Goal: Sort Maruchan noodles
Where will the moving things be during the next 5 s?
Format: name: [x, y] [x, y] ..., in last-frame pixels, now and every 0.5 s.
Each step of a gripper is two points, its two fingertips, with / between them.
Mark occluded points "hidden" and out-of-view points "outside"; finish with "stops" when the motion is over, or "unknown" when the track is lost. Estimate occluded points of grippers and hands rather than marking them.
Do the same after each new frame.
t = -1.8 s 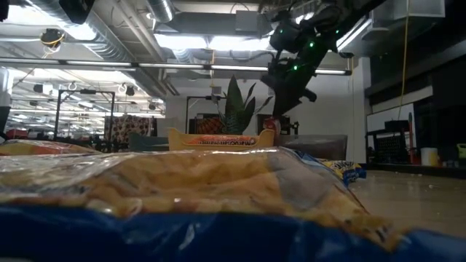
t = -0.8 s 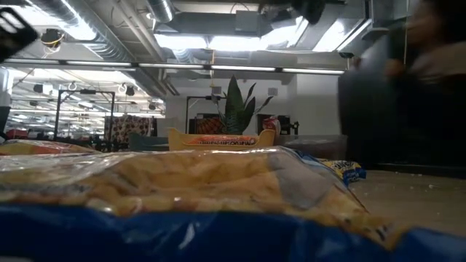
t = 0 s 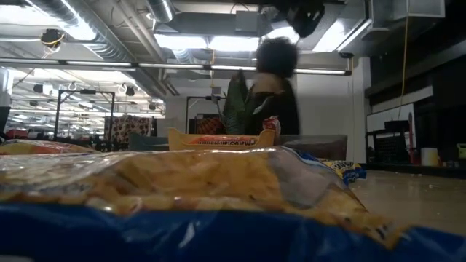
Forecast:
blue ramen packet: [197, 207] [234, 208] [260, 208] [268, 208] stops
red ramen packet: hidden [52, 172] [59, 172] [64, 172] [75, 171] [95, 170] [114, 168] [114, 168] [115, 168] [106, 165] [105, 150]
orange ramen packet: [44, 157] [48, 158] [56, 158] [60, 159] [61, 159] [64, 160] stops
left gripper: outside [90, 155]/[86, 151] [115, 156]/[111, 152] [126, 129]/[128, 123] [110, 125]/[114, 119] [88, 150]/[93, 143] [67, 175]/[71, 167] [69, 175]/[74, 167] [71, 175]/[76, 167] [71, 175]/[76, 167] [66, 172]/[70, 165]
right gripper: outside outside outside outside outside outside [197, 81]/[216, 111] [184, 101]/[214, 136] [171, 121]/[211, 160] [151, 128]/[200, 162] [160, 122]/[173, 160]

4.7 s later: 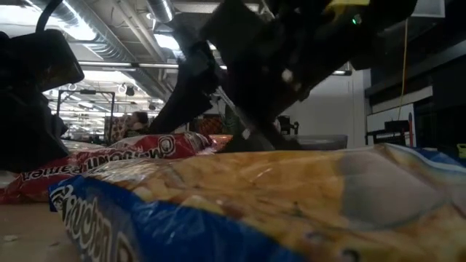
blue ramen packet: [268, 208] [266, 208] [252, 208] stops
red ramen packet: [106, 165] [104, 140] [160, 76] [254, 51] [294, 61] [298, 94] [301, 121] [302, 123] [305, 126] [310, 133] [310, 133]
left gripper: [71, 175]/[76, 167] [62, 171]/[67, 164] [105, 19]/[99, 12] outside outside outside outside outside outside outside outside
right gripper: [148, 132]/[200, 164] [169, 115]/[154, 158] [191, 69]/[187, 89] [264, 38]/[264, 52] [296, 46]/[300, 57] [300, 81]/[308, 90] [304, 109]/[314, 118] [304, 111]/[312, 124] [308, 113]/[317, 125] [320, 111]/[331, 119] [290, 39]/[300, 42]

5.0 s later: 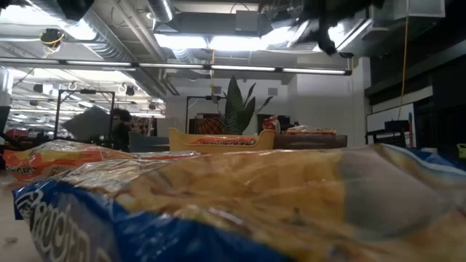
left gripper: outside [113, 19]/[111, 15] [137, 46]/[138, 41] [167, 34]/[167, 28] outside outside outside outside outside [66, 98]/[69, 93] [87, 105]/[91, 99]
right gripper: [290, 39]/[300, 42] outside outside outside outside outside outside outside [175, 40]/[185, 46] [226, 101]/[232, 108] [193, 80]/[198, 86]

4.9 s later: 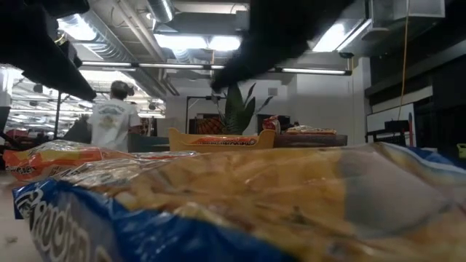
orange ramen packet: [67, 160] [67, 160] [71, 159] [74, 159] [72, 159] [62, 156] [60, 150] [63, 146] [144, 74] [208, 92] [202, 99]
left gripper: [92, 100]/[95, 95] [68, 121]/[72, 117] [57, 142]/[61, 138] [55, 154]/[60, 150] [55, 155]/[60, 151] [51, 156]/[56, 151] [50, 157]/[55, 152] [54, 71]/[52, 65] outside outside [103, 18]/[98, 1]
right gripper: [211, 85]/[216, 91] [119, 57]/[125, 65] [83, 52]/[83, 69] [81, 96]/[74, 135] [89, 130]/[92, 162] [83, 138]/[100, 164] [88, 133]/[93, 162] [96, 131]/[97, 160] [157, 61]/[158, 81] [217, 75]/[220, 91] [213, 79]/[218, 98]

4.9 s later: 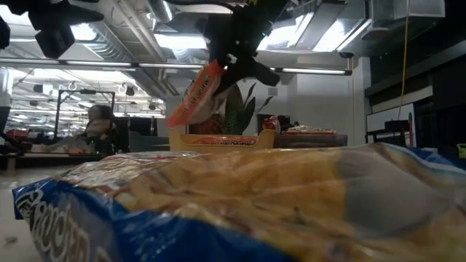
orange ramen packet: [199, 96] [214, 109] [227, 121] [234, 126] stops
left gripper: [103, 17]/[98, 0] [103, 22]/[98, 4] [103, 25]/[98, 8] [101, 36]/[97, 20] [105, 84]/[105, 74] [114, 114]/[117, 107] [123, 131]/[127, 125] [140, 134]/[144, 129] [171, 113]/[174, 108] [204, 134]/[209, 129] [199, 151]/[207, 147]
right gripper: [211, 76]/[214, 95] [220, 91]/[233, 109] [235, 106]/[256, 121] [258, 107]/[274, 116] [214, 58]/[227, 65] [182, 35]/[197, 40] [168, 75]/[184, 85] [194, 110]/[213, 123] [278, 129]/[309, 142] [296, 115]/[321, 123] [268, 120]/[287, 133]

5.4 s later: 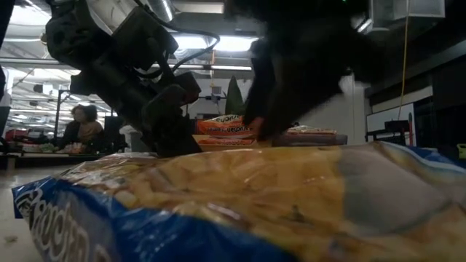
orange ramen packet: [146, 162] [126, 163] [95, 164] [76, 164] [63, 164] [54, 164] [37, 163] [35, 163] [37, 163] [40, 163] [42, 163]
blue ramen packet: hidden hidden hidden hidden hidden hidden [120, 162] [110, 162] [105, 160] [135, 162] [151, 164]
left gripper: [195, 164]/[206, 161] [188, 164]/[198, 161] [176, 164]/[186, 161] [158, 164]/[167, 161] [146, 164]/[153, 161] [128, 160]/[135, 157] [106, 155]/[114, 152] [118, 154]/[126, 150] [128, 151]/[136, 147] [146, 148]/[153, 143] [150, 145]/[155, 140]
right gripper: [245, 124]/[261, 140] [253, 138]/[265, 153] [257, 146]/[265, 156] [257, 149]/[265, 156] [255, 150]/[262, 154] [249, 144]/[256, 148] [239, 138]/[249, 144] [211, 118]/[226, 128] [181, 87]/[201, 105] [195, 70]/[212, 96] [208, 63]/[222, 92]

